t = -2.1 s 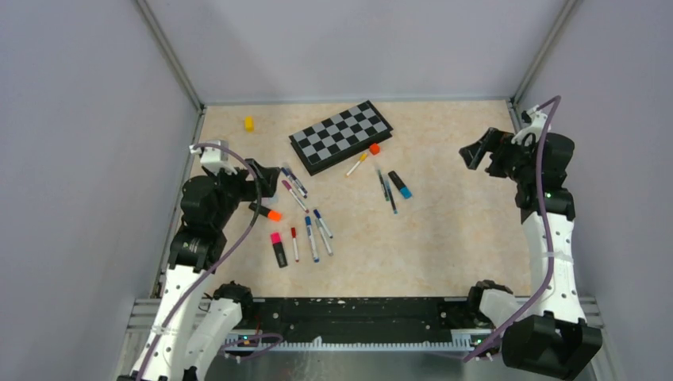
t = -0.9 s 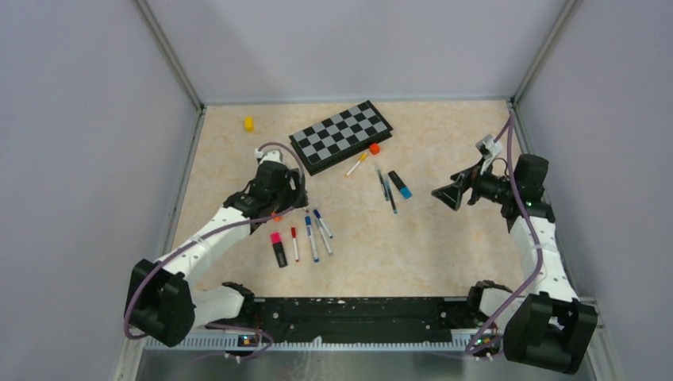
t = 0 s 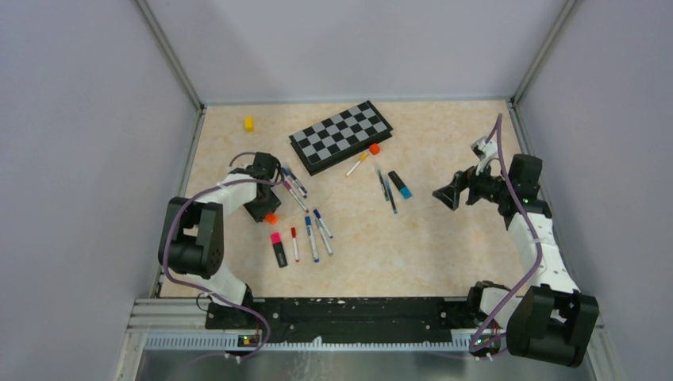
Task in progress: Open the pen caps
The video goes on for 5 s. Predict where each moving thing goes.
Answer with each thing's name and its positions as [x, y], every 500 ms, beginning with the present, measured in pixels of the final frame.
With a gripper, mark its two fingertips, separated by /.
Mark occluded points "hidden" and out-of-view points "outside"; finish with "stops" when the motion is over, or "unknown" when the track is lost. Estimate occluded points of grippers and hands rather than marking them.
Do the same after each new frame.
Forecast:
black highlighter with orange tip: [260, 211] [258, 211] [255, 208] [272, 198] [324, 189] [366, 198] [386, 200] [394, 203] [392, 209] [391, 216] [391, 216]
orange highlighter cap: [271, 218] [267, 220] [263, 218] [277, 211] [323, 206] [354, 216] hidden [391, 220] hidden [389, 231] [390, 230]
robot's left gripper: [261, 220]/[271, 212] [254, 220]/[264, 212] [255, 215]/[259, 211] [262, 197]/[268, 193] [333, 192]/[337, 193] [366, 201]/[371, 203] [385, 203]/[390, 205] [390, 204]/[395, 207] [371, 207]/[393, 223] [382, 222]/[393, 241] [391, 227]/[396, 236]
robot's right gripper: [433, 192]/[453, 179] [433, 192]/[453, 179] [433, 193]/[453, 180] [433, 194]/[452, 180] [418, 199]/[431, 184] [405, 188]/[414, 183] [391, 195]/[400, 194] [387, 198]/[388, 197] [384, 202]/[384, 202] [385, 211]/[385, 210] [385, 212]/[385, 212]

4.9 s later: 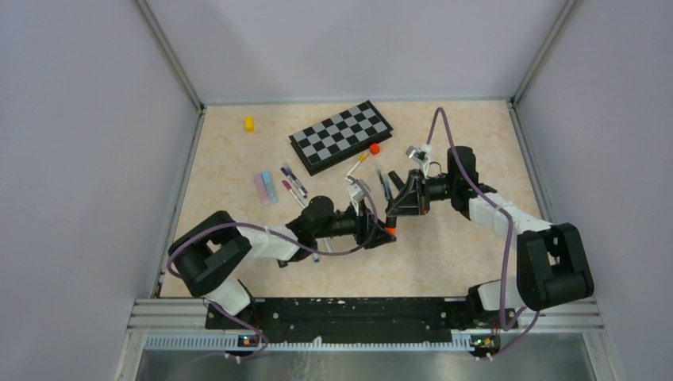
black highlighter with orange tip: [391, 216] [391, 214] [391, 214] [391, 200] [389, 170] [409, 163] [440, 170] [439, 174] stops
orange highlighter cap: [390, 231] [390, 230] [390, 229] [388, 231] [384, 237] [379, 235] hidden hidden hidden hidden [348, 199]
robot's left gripper: [390, 228]/[396, 238] [392, 230]/[395, 235] [393, 229]/[395, 233] [393, 230]/[393, 231] [388, 237]/[388, 238] [372, 227]/[372, 227] [358, 208]/[360, 208] [345, 195]/[347, 195] [346, 195]/[348, 195] [348, 197]/[351, 197] [346, 197]/[353, 197]
robot's right gripper: [385, 212]/[385, 212] [385, 211]/[385, 210] [385, 209]/[384, 208] [385, 209]/[384, 208] [383, 163]/[383, 162] [423, 154]/[424, 154] [438, 163]/[439, 163] [439, 167]/[440, 167] [437, 169]/[438, 169] [437, 169]/[438, 169] [436, 172]/[442, 173]

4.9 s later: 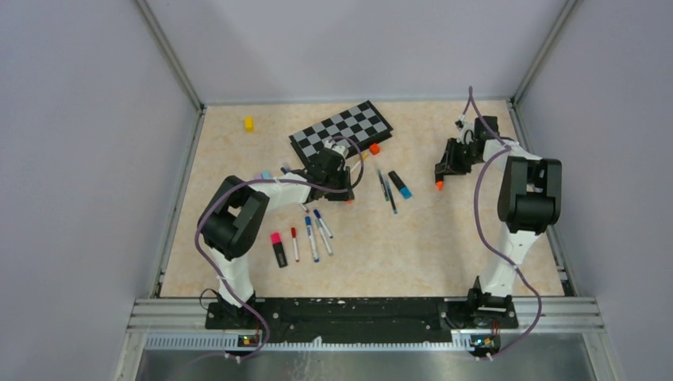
robot's left gripper: [347, 197]/[353, 197] [340, 195]/[353, 195] [330, 186]/[349, 190] [330, 180]/[353, 188] [319, 186]/[341, 191] [311, 192]/[333, 198] [309, 193]/[332, 199] [310, 193]/[333, 199] [323, 196]/[342, 202] [348, 208]/[364, 213] [386, 195]/[405, 198]
robot's right gripper: [436, 172]/[441, 173] [437, 171]/[447, 173] [436, 164]/[446, 161] [422, 190]/[429, 178] [403, 185]/[413, 173] [395, 172]/[405, 164] [394, 182]/[403, 176] [397, 183]/[404, 178] [399, 182]/[404, 179] [403, 188]/[407, 185] [400, 175]/[403, 175]

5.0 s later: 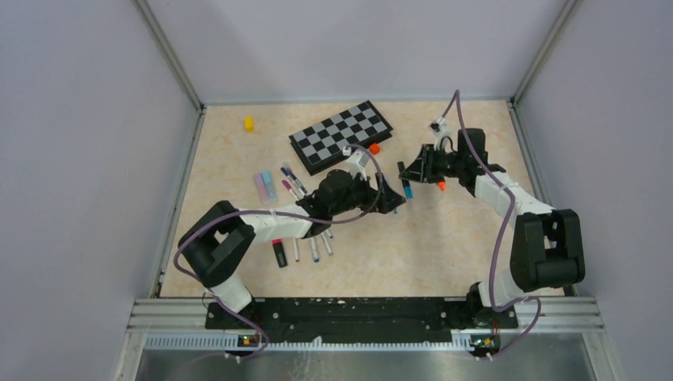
black highlighter with blue tip: [404, 177] [400, 174] [398, 174] [389, 187] [382, 205] [387, 216] [389, 217] [393, 217] [396, 210] [404, 200] [404, 200]
blue highlighter cap: [408, 193] [405, 189] hidden hidden hidden hidden [380, 231] [382, 230] [385, 221] [391, 211] [390, 209]
robot's left gripper: [385, 196]/[404, 199] [390, 191]/[410, 192] [399, 188]/[402, 189] [380, 201]/[383, 203] [377, 220]/[379, 223] [383, 230]/[384, 233] [385, 232]/[385, 235] [386, 234]/[386, 237] [386, 226]/[386, 229] [381, 225]/[382, 228] [359, 221]/[366, 246]
robot's right gripper: [400, 175]/[404, 175] [397, 172]/[400, 172] [393, 172]/[396, 172] [393, 186]/[399, 178] [402, 217]/[399, 195] [393, 232]/[386, 211] [389, 232]/[383, 218] [386, 223]/[385, 222] [391, 214]/[390, 212] [400, 206]/[400, 204] [403, 197]/[403, 196]

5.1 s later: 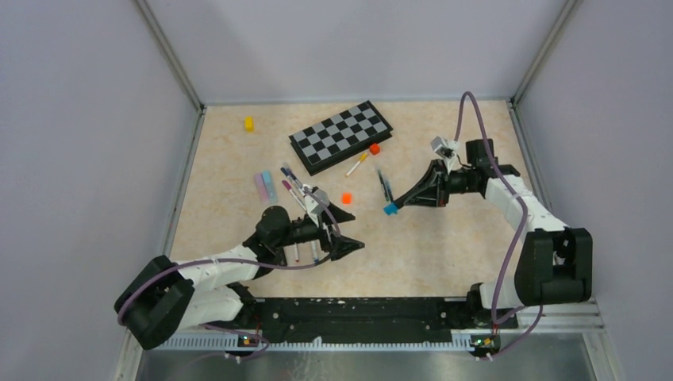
black highlighter with blue tip: [404, 200] [390, 210] [384, 214] [383, 215] [384, 214] [384, 214] [387, 209] [405, 186] [419, 178] [425, 173] [426, 173]
blue highlighter cap: [390, 209] [377, 221] [372, 225] [371, 226] [372, 226] [373, 226] hidden hidden hidden hidden hidden
robot's left gripper: [356, 218]/[364, 243] [371, 216]/[374, 238] [380, 219]/[382, 234] [381, 225]/[383, 239] [384, 227]/[385, 237] [383, 230]/[384, 238] [384, 231]/[384, 234] [367, 234]/[368, 238] [359, 222]/[361, 225] [360, 203]/[364, 203] [357, 201]/[360, 202]
robot's right gripper: [402, 200]/[402, 199] [384, 214]/[384, 213] [379, 217]/[379, 215] [379, 218]/[378, 216] [378, 219]/[377, 218] [378, 219]/[378, 218] [378, 218]/[378, 217] [408, 184]/[408, 183] [419, 181]/[419, 180] [427, 173]/[427, 172] [427, 173]/[427, 172]

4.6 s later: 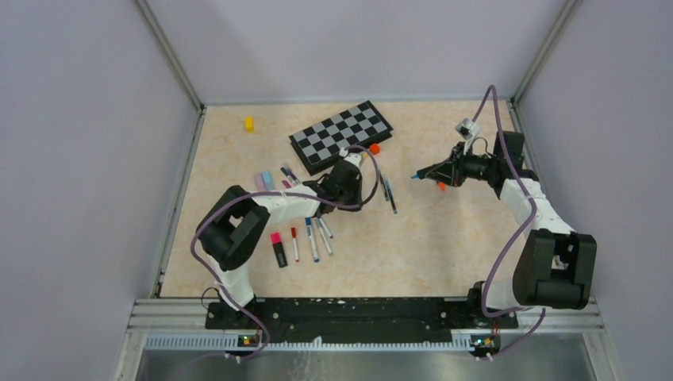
black highlighter with blue tip: [426, 173] [426, 173] [426, 173] [426, 173] [429, 172] [444, 168] [462, 165] [461, 168] [459, 171] [455, 178] hidden
robot's left gripper: [358, 204]/[361, 205] [356, 201]/[360, 202] [356, 200]/[361, 200] [355, 200]/[361, 200] [353, 198]/[359, 199] [340, 191]/[355, 195] [317, 192]/[344, 201] [317, 192]/[344, 201] [317, 191]/[344, 201] [317, 188]/[344, 200] [322, 194]/[347, 207]
robot's right gripper: [427, 173]/[427, 172] [427, 173]/[427, 172] [427, 173]/[428, 172] [427, 173]/[428, 172] [428, 172]/[429, 172] [447, 168]/[448, 168] [462, 162]/[463, 163] [458, 168]/[459, 169] [450, 169]/[458, 178] [450, 181]/[464, 188] [431, 183]/[443, 176]

